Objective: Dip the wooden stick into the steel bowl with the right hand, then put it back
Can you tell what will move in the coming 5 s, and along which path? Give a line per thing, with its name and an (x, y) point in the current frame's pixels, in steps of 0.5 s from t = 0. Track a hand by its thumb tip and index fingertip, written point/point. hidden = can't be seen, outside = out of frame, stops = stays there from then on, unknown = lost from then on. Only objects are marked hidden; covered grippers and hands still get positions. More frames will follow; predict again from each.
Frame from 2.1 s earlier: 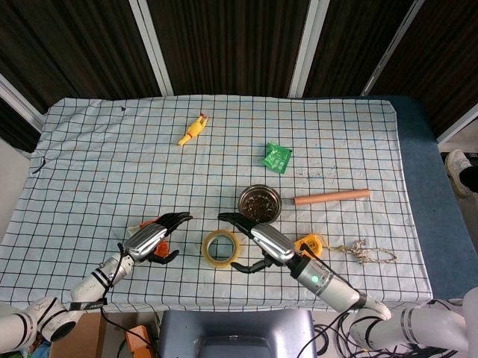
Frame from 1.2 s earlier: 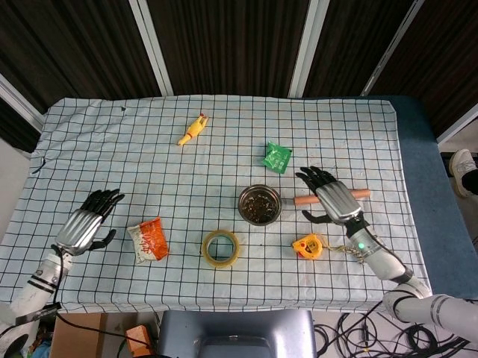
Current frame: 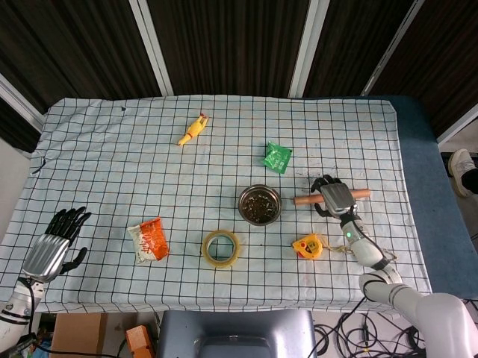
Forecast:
wooden stick: (332, 197) (333, 196) (323, 186) (335, 179) (341, 182) (338, 188) (340, 196) (341, 200) (339, 203) (334, 209) (339, 211)
left hand: (85, 248)/(90, 213) (82, 248)/(88, 213) (82, 248)/(87, 213) (85, 249)/(90, 214) (84, 248)/(90, 213) (83, 248)/(89, 213) (82, 249)/(89, 214) (82, 249)/(88, 214) (80, 248)/(85, 213) (77, 248)/(83, 213) (75, 248)/(81, 213)
right hand: (316, 204)/(311, 190) (311, 202)/(309, 192) (311, 186)/(311, 175) (334, 172)/(338, 161) (349, 172)/(352, 166) (345, 172)/(342, 166) (345, 174)/(333, 168) (339, 183)/(327, 177) (332, 187)/(323, 184) (324, 200)/(317, 195) (329, 205)/(326, 203)

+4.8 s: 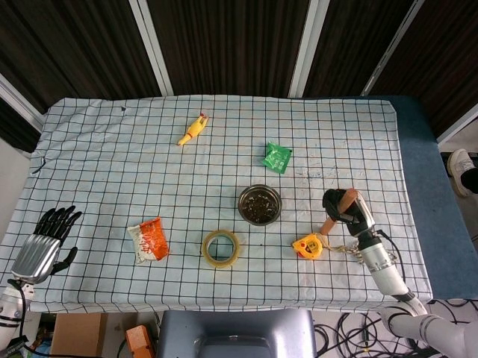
wooden stick: (338, 211) (339, 211) (314, 201) (277, 196) (261, 195) (259, 194) (258, 192) (273, 181) (323, 175) (346, 183) (341, 192)
left hand: (75, 248)/(81, 213) (75, 248)/(81, 213) (75, 248)/(81, 212) (72, 247)/(77, 212) (71, 247)/(76, 211) (71, 246)/(77, 210) (70, 245)/(76, 210) (73, 246)/(79, 210) (82, 247)/(90, 213) stops
right hand: (327, 205)/(324, 201) (331, 204)/(328, 205) (305, 200)/(302, 196) (264, 193)/(262, 189) (246, 191)/(246, 187) (245, 190)/(244, 186) (245, 189)/(244, 184) (258, 182)/(257, 176) (300, 182)/(301, 172) (320, 191)/(322, 177) (315, 200)/(316, 176)

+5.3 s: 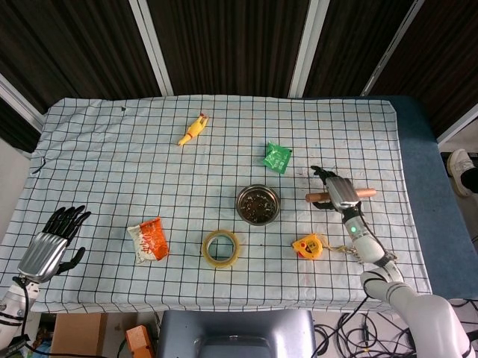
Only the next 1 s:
left hand: (83, 248)/(90, 213) (79, 248)/(85, 212) (69, 254)/(73, 216)
right hand: (314, 204)/(311, 167) (311, 201)/(311, 167) (320, 217)/(314, 180)

